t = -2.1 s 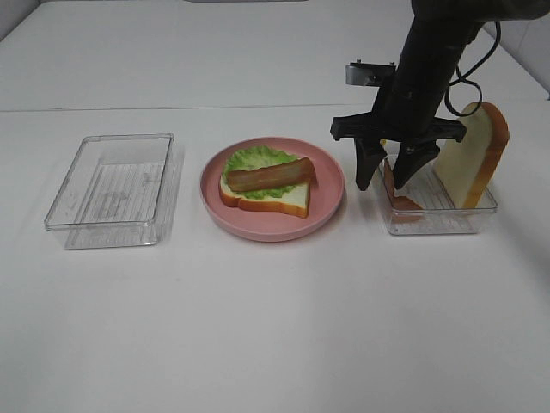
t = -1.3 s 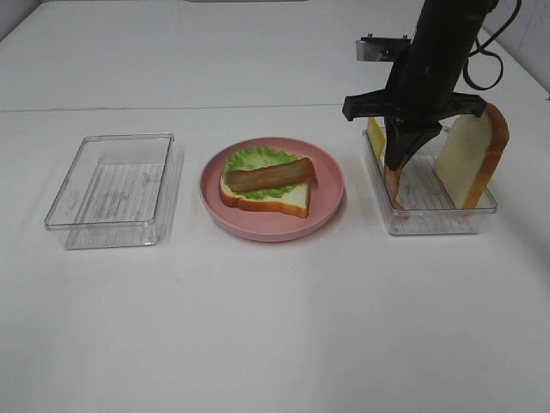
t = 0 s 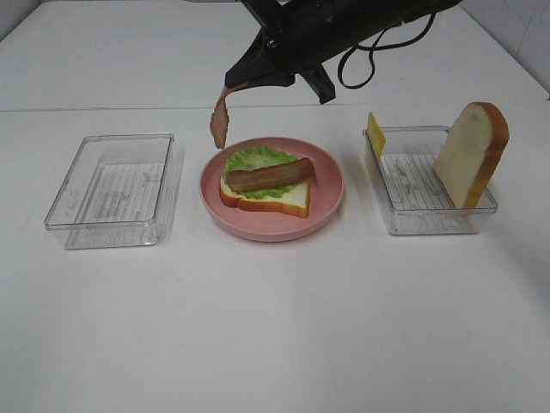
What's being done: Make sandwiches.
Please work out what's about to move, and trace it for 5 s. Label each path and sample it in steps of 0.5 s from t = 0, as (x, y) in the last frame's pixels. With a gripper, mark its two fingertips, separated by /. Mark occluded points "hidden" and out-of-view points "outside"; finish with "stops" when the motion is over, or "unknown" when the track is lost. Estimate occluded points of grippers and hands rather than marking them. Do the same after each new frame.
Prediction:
pinkish bacon strip: (222, 111) (225, 151) (240, 165) (254, 176) stops
yellow cheese slice: (376, 138) (376, 138) (376, 138) (376, 138) (376, 138) (376, 138) (376, 138) (376, 138) (378, 139) (370, 128) (352, 101)
black robot gripper: (225, 82)/(229, 88) (232, 129)/(236, 135) (246, 140)/(272, 152) (262, 146)/(312, 163) (315, 123)/(366, 129) (367, 101)/(420, 95) (360, 107)/(405, 107) (357, 127)/(394, 129) (365, 140)/(389, 140) (364, 124)/(377, 125) (348, 91)/(357, 94)

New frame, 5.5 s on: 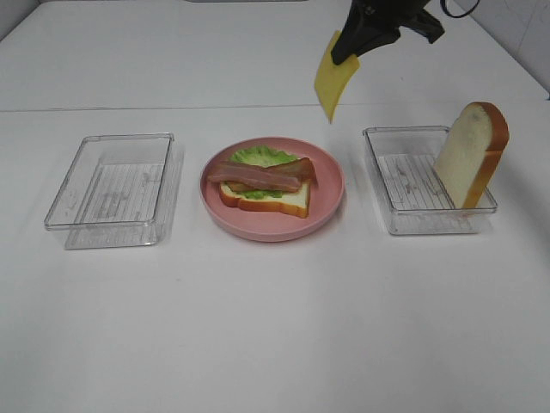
yellow cheese slice: (335, 76) (269, 123) (254, 152) (275, 161) (283, 168) (284, 173) stops
white bread slice: (472, 155) (472, 155) (472, 155) (472, 155) (472, 155) (472, 155) (472, 155) (472, 155) (471, 155) (466, 154) (460, 137)
black robot gripper: (333, 59)/(338, 65) (264, 107)/(268, 113) (252, 136)/(256, 140) (259, 140)/(291, 147) (267, 120)/(325, 127) (314, 73)/(379, 76) (421, 55)/(491, 61) (443, 88)/(511, 93) (454, 124)/(514, 128) (468, 136)/(490, 129) (463, 117)/(486, 111)

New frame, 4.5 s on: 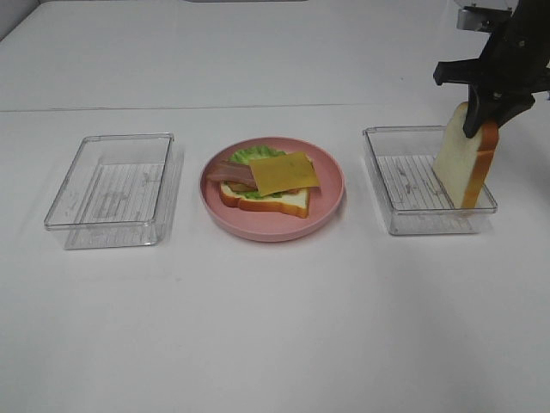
white bread slice: (467, 155) (460, 138) (379, 92) (312, 112) (248, 144) (253, 157) (260, 169) (262, 173) stops
black robot gripper: (468, 137)/(491, 130) (464, 118)/(486, 112) (390, 69)/(413, 69) (328, 91)/(348, 99) (268, 125)/(286, 140) (267, 132)/(289, 156) (268, 142)/(309, 182) (323, 140)/(375, 159) (392, 125)/(455, 123) outside outside

